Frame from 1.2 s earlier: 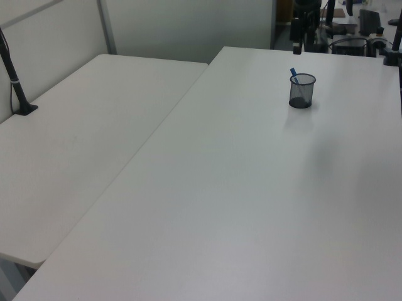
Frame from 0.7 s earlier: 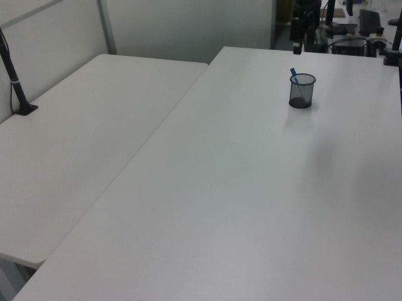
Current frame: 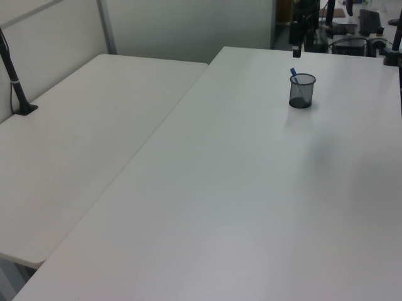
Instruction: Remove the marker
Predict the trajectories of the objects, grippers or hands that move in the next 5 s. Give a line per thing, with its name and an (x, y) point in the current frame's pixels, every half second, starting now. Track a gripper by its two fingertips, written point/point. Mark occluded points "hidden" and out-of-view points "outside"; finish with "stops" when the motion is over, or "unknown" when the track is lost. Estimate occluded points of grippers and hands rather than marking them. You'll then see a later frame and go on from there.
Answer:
blue and white marker: (299, 86) (299, 86) (299, 86) (299, 86) (299, 86) (300, 85) (299, 79) (291, 62) (290, 64) (294, 112) (297, 130)
gripper: (309, 47)/(297, 58) (310, 50)/(299, 60) (317, 50)/(306, 60) (306, 60)/(296, 69) (299, 70)/(292, 76) (296, 72)/(293, 75) (293, 65)/(291, 67) (288, 27)/(285, 28) (283, 50)/(281, 52) (282, 99)/(281, 101) (284, 120)/(283, 122)

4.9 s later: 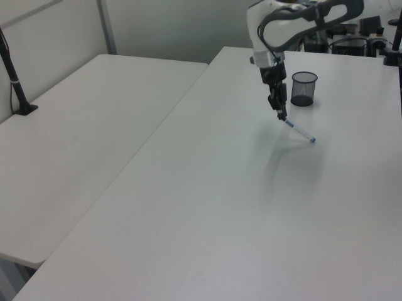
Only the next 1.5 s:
blue and white marker: (298, 129) (296, 138) stops
gripper: (284, 117)/(283, 119) (283, 119)/(279, 126) (281, 77)/(271, 88) (295, 48)/(283, 58)

